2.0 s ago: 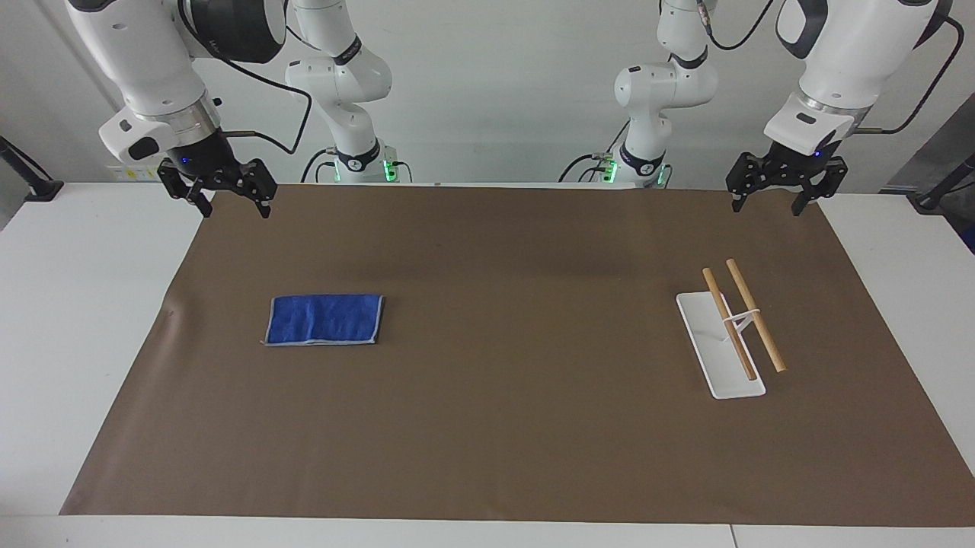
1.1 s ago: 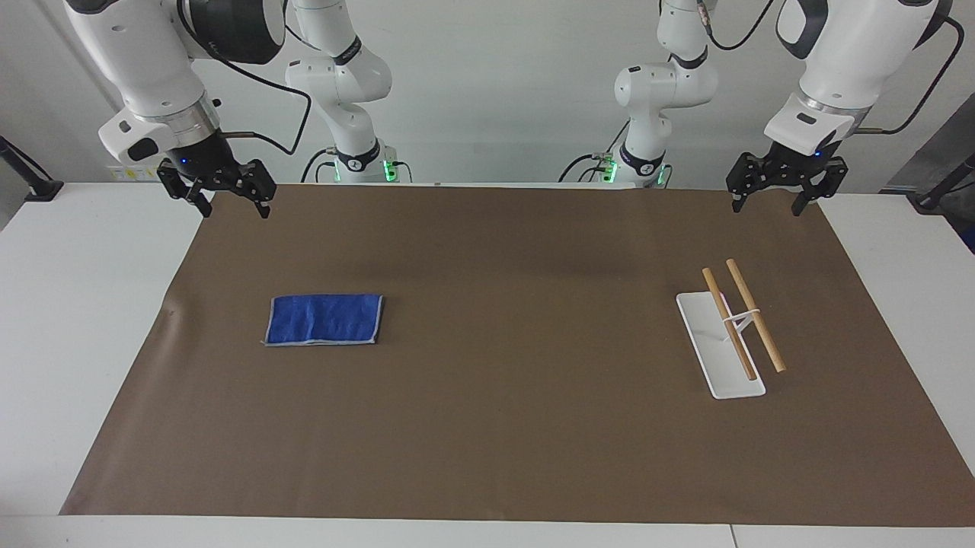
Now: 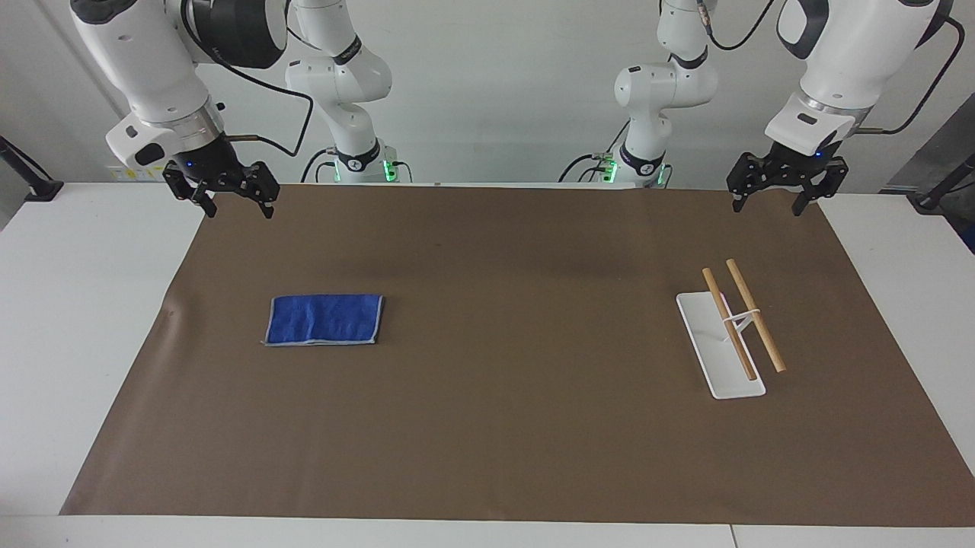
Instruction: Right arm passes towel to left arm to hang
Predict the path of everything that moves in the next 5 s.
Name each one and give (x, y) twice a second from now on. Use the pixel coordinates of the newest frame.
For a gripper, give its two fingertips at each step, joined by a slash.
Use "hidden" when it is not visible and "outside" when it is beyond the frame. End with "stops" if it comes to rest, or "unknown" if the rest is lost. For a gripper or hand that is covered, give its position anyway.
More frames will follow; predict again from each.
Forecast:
blue towel: (324, 320) (324, 320) (324, 320) (326, 321) (332, 325) (334, 332) (389, 329) (444, 326) (502, 313) (531, 303) (550, 295)
robot's left gripper: (745, 208)/(800, 210) (748, 208)/(803, 210) (746, 208)/(801, 210) (740, 209)/(795, 210) (735, 209)/(790, 210) (726, 211)/(777, 210) (691, 246)/(720, 232) (650, 253)/(659, 238) (600, 291)/(601, 276) (595, 312)/(591, 298) (592, 319)/(587, 308)
robot's right gripper: (217, 220)/(270, 221) (255, 279)/(303, 278) (286, 318)/(328, 317) (298, 321)/(332, 319) (319, 322)/(321, 322) (322, 318)/(324, 318) (376, 314)/(378, 314) (456, 307)/(457, 307) (518, 293)/(519, 293) (526, 290)/(526, 291) (543, 282)/(544, 282)

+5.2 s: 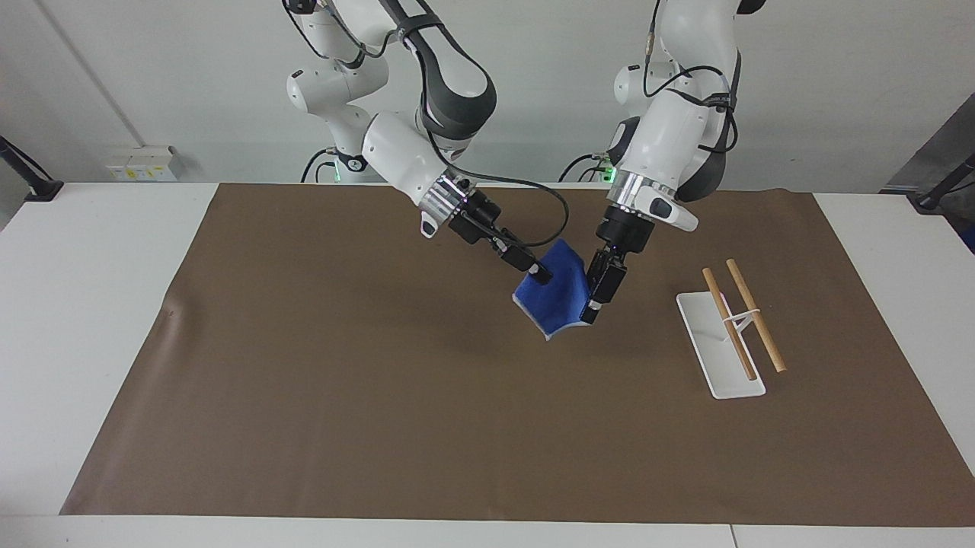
blue towel: (553, 292) (554, 293) (560, 299) (644, 352) (731, 356) (743, 333) (765, 319) (762, 327) (756, 331) (748, 331) (742, 333)
robot's left gripper: (589, 320)/(585, 311) (581, 319)/(581, 318) (607, 328)/(607, 327) (677, 346)/(677, 345) (764, 343)/(764, 342) (805, 306)/(805, 305) (831, 304)/(831, 303) (828, 327)/(828, 327) (820, 342)/(820, 342) (818, 344)/(818, 342) (834, 347)/(840, 328)
robot's right gripper: (547, 280)/(547, 280) (546, 280)/(546, 281) (523, 290)/(529, 294) (415, 332)/(446, 328) (326, 342)/(372, 337) (261, 298)/(309, 297) (234, 230)/(284, 235) (225, 212)/(275, 218) stops

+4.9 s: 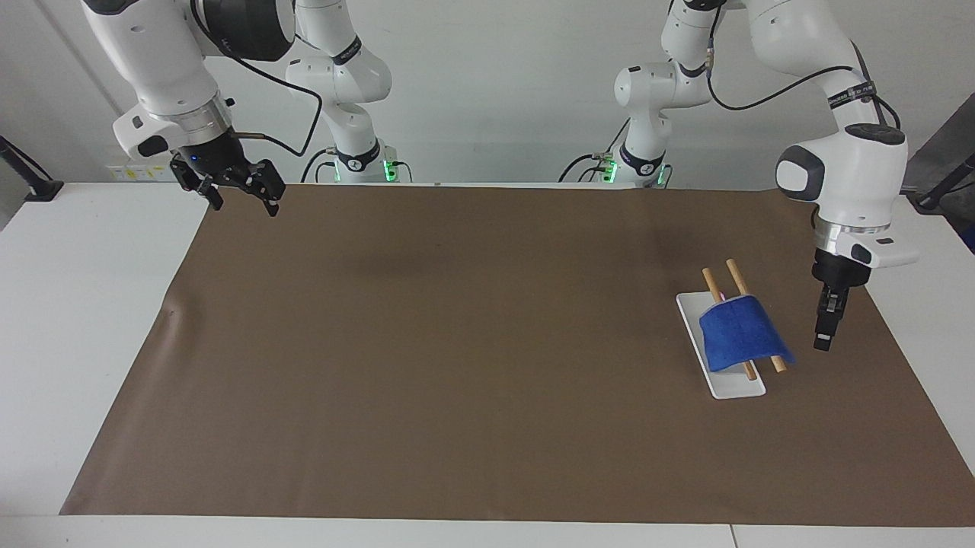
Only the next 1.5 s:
robot's left gripper: (830, 348)/(835, 332) (827, 341)/(838, 321) (831, 289)/(854, 270) (802, 218)/(841, 206)

